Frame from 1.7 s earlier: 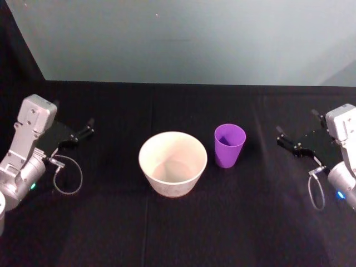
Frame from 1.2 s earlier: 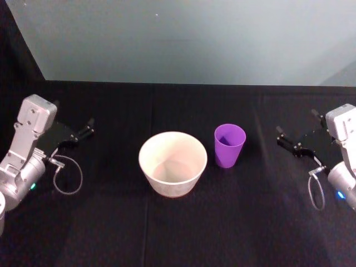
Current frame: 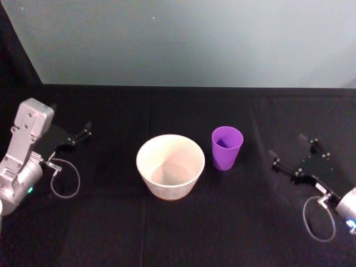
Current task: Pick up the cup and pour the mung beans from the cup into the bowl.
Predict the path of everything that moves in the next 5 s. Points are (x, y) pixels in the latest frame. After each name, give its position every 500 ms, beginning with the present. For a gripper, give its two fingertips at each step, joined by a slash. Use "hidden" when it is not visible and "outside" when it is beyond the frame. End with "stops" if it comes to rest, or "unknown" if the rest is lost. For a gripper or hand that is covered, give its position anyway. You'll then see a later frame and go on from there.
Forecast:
purple cup: (228, 146) (228, 146) (228, 146) (228, 146) (228, 146) (228, 146) (236, 134) (245, 121) (255, 109) (268, 98) (273, 93)
right gripper: (270, 152)/(301, 136) (249, 166)/(276, 148) (230, 164)/(256, 144) (214, 152)/(240, 132) (210, 145)/(236, 127) (210, 143)/(235, 125) (219, 131)/(244, 115) (228, 120)/(253, 104) (238, 108)/(265, 93) (249, 96)/(277, 81) (253, 91)/(283, 76)

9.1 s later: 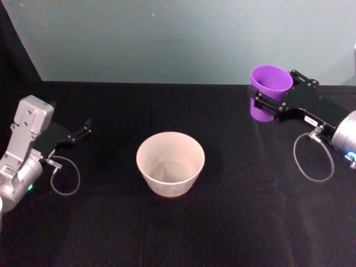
purple cup: (269, 92) (269, 92) (269, 92) (269, 93) (267, 93) (255, 94) (234, 108) (222, 115) (215, 122) (210, 126) (206, 123)
mung beans: hidden hidden hidden hidden hidden hidden (238, 116) (231, 121) (223, 126) (216, 128) (208, 128)
right gripper: (249, 89)/(279, 75) (249, 89)/(279, 75) (249, 89)/(279, 75) (249, 91)/(279, 76) (247, 91)/(277, 77) (236, 93)/(264, 77) (217, 114)/(241, 90) (207, 127)/(222, 95) (201, 135)/(209, 104) (197, 140)/(198, 110) (195, 140)/(191, 111)

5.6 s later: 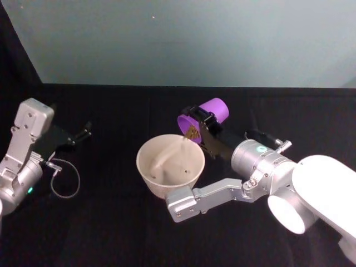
purple cup: (203, 119) (204, 116) (201, 116) (202, 115) (213, 107) (226, 105) (242, 126) (243, 133) (245, 136) (245, 146) (243, 157)
mung beans: (196, 130) (179, 157) (170, 173) stops
right gripper: (194, 137)/(184, 111) (195, 134)/(183, 111) (192, 130)/(179, 113) (192, 125)/(180, 115) (200, 120)/(200, 98) (209, 116)/(229, 85) (224, 130)/(250, 108) (225, 135)/(252, 115) (228, 138)/(254, 119) (228, 148)/(254, 129) (227, 160)/(252, 141)

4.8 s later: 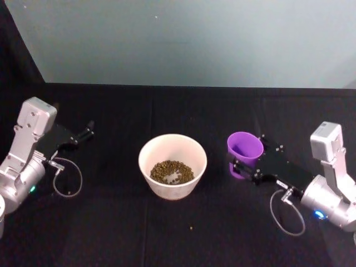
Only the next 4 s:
purple cup: (244, 154) (243, 161) (242, 162) (241, 165) stops
right gripper: (228, 156)/(253, 137) (226, 163)/(251, 145) (226, 164)/(251, 144) (226, 163)/(250, 139) (234, 149)/(260, 127) (243, 135)/(270, 115) (271, 124)/(306, 113) (275, 122)/(312, 112) (275, 122)/(312, 111)

